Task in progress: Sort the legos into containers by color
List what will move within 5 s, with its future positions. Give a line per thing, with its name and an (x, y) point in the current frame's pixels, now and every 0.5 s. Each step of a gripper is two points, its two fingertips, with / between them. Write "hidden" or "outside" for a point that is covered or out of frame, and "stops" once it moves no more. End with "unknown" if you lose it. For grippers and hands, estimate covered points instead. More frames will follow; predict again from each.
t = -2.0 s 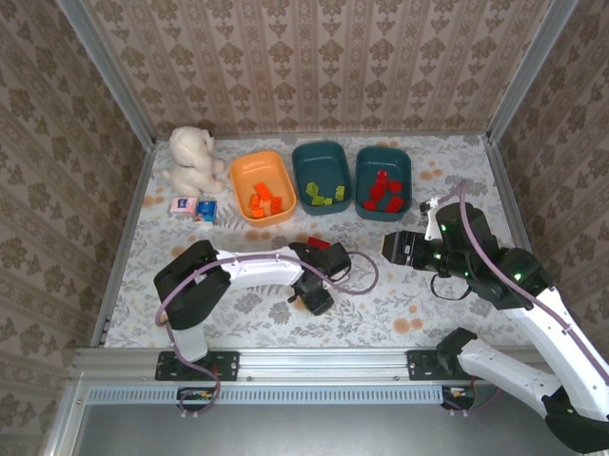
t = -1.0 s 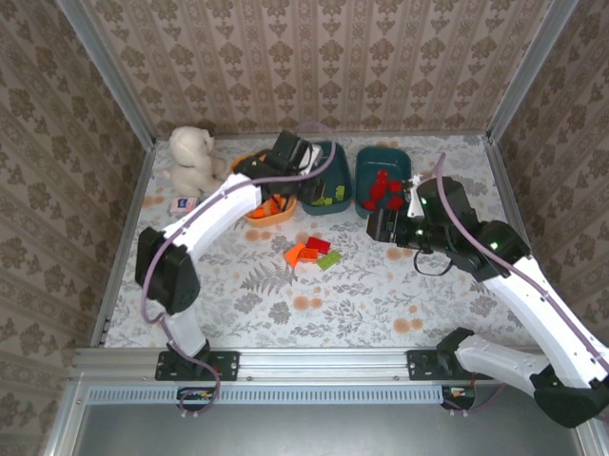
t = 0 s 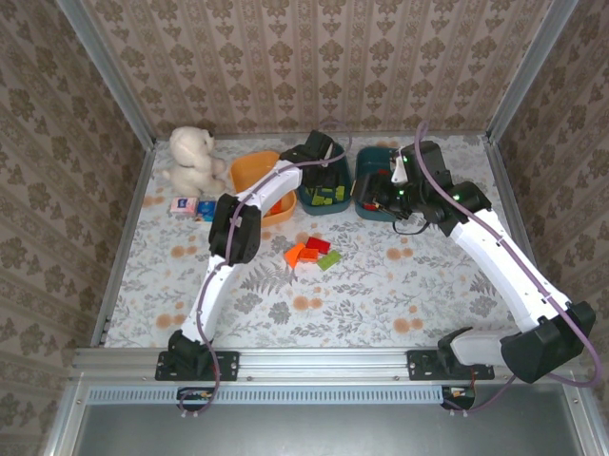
red lego brick: (318, 245) (318, 245) (318, 245) (318, 245) (318, 245) (318, 245) (316, 246) (314, 248) (338, 215) (362, 181) (369, 170)
robot's left gripper: (323, 182)/(333, 182) (320, 175)/(339, 173) (270, 158)/(291, 152) (242, 239)/(262, 234) (237, 244)/(257, 238) (235, 244)/(255, 238) (235, 244)/(255, 238) (235, 244)/(255, 238) (242, 245)/(262, 241) (275, 236)/(295, 235) (276, 233)/(296, 232)
robot's right gripper: (355, 192)/(373, 201) (355, 195)/(373, 203) (339, 226)/(358, 227) (324, 244)/(343, 243) (307, 236)/(340, 239) (308, 236)/(335, 244) (308, 240)/(333, 247) (307, 242)/(326, 248) (320, 211)/(340, 218) (372, 160)/(388, 171) (367, 161)/(376, 177)

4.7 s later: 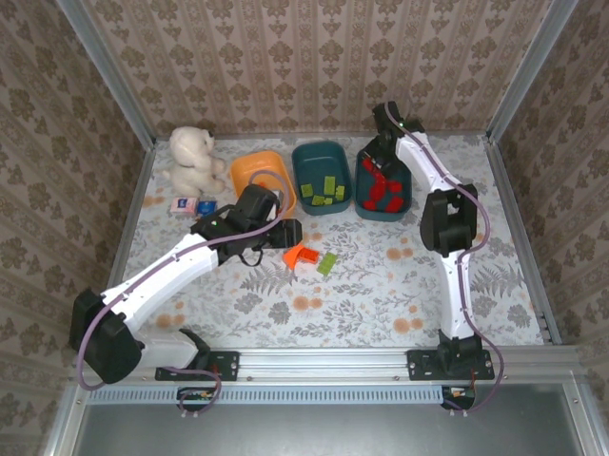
orange arched lego piece: (292, 255) (292, 255) (292, 255) (292, 255) (292, 255) (292, 255) hidden (285, 222) hidden hidden hidden
robot's left gripper: (276, 234)/(297, 233) (276, 232)/(296, 231) (275, 231)/(296, 230) (274, 232)/(295, 231) (264, 246)/(284, 249) (275, 259)/(295, 270) (284, 256)/(295, 264) (277, 244)/(287, 249) (254, 174)/(265, 176) (248, 170)/(258, 169) (248, 173)/(258, 172)
robot's right gripper: (368, 160)/(382, 173) (368, 163)/(374, 180) (367, 166)/(371, 185) (368, 158)/(374, 181) (330, 167)/(353, 180) (356, 253)/(379, 257) (357, 254)/(381, 258) (356, 249)/(380, 254) (334, 225)/(358, 230) (324, 216)/(347, 221) (325, 216)/(348, 221)

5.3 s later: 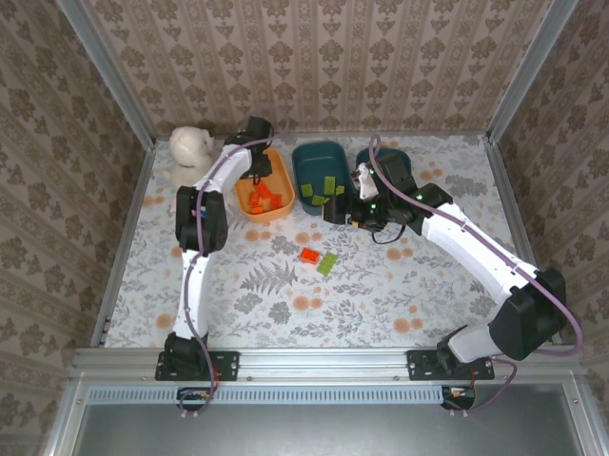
green lego brick: (326, 263) (326, 263) (326, 263) (326, 263) (326, 264) (326, 264) (325, 226) (323, 178) (320, 178) stops
robot's left gripper: (248, 174)/(258, 173) (243, 180)/(261, 177) (235, 156)/(256, 149) (240, 219)/(264, 213) (220, 241)/(243, 235) (220, 242)/(242, 235) (232, 240)/(254, 235) (255, 217)/(276, 210) (257, 208)/(279, 201) (258, 208)/(279, 201) (259, 214)/(281, 208)
robot's right gripper: (325, 216)/(348, 222) (325, 219)/(349, 224) (332, 246)/(356, 246) (318, 277)/(344, 277) (316, 270)/(340, 271) (322, 267)/(335, 268) (330, 255)/(340, 256) (316, 179)/(324, 180) (312, 175)/(319, 176) (311, 178)/(323, 181) (307, 154)/(322, 158)

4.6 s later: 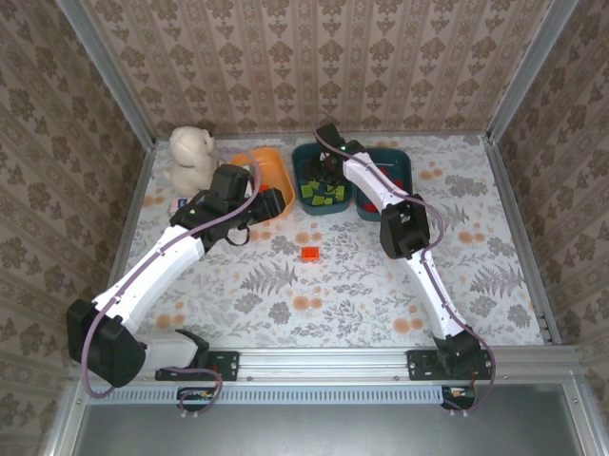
orange rectangular lego brick: (310, 254) (310, 254) (310, 254) hidden hidden hidden hidden (270, 171) stops
robot's left gripper: (258, 208)/(279, 201) (263, 221)/(286, 217) (292, 253)/(322, 255) (295, 255)/(322, 258) (301, 253)/(319, 256) (300, 235)/(316, 237) (263, 168)/(277, 164) (262, 173)/(274, 168) (262, 180)/(274, 174) (257, 178)/(269, 172) (259, 177)/(274, 170)
robot's right gripper: (309, 177)/(323, 180) (308, 143)/(326, 148) (347, 238)/(375, 241) (361, 268)/(389, 268) (360, 268)/(388, 269) (359, 263)/(387, 263) (335, 236)/(362, 240) (323, 217)/(349, 221) (321, 216)/(347, 221) (322, 218)/(349, 222) (326, 221)/(353, 226)

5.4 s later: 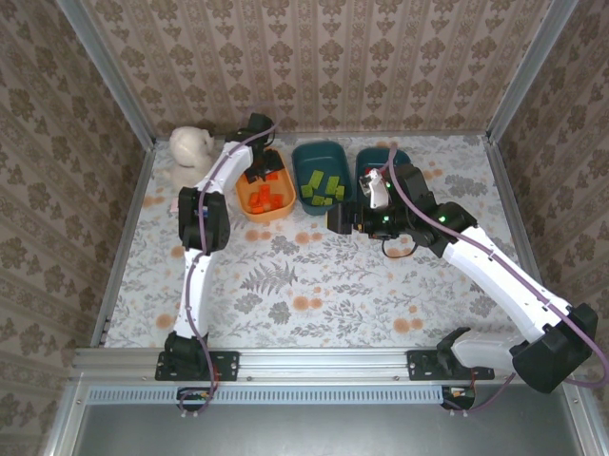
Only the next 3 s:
robot's left gripper: (257, 178)/(275, 170) (244, 154)/(267, 142) (229, 222)/(259, 212) (186, 226)/(221, 211) (164, 242)/(197, 233) (183, 225)/(216, 223) (180, 217)/(213, 215)
robot's right gripper: (327, 223)/(353, 227) (335, 215)/(364, 218) (350, 207)/(382, 206) (399, 183)/(437, 191) (430, 219)/(465, 224) (419, 215)/(453, 220) (417, 207)/(450, 211)

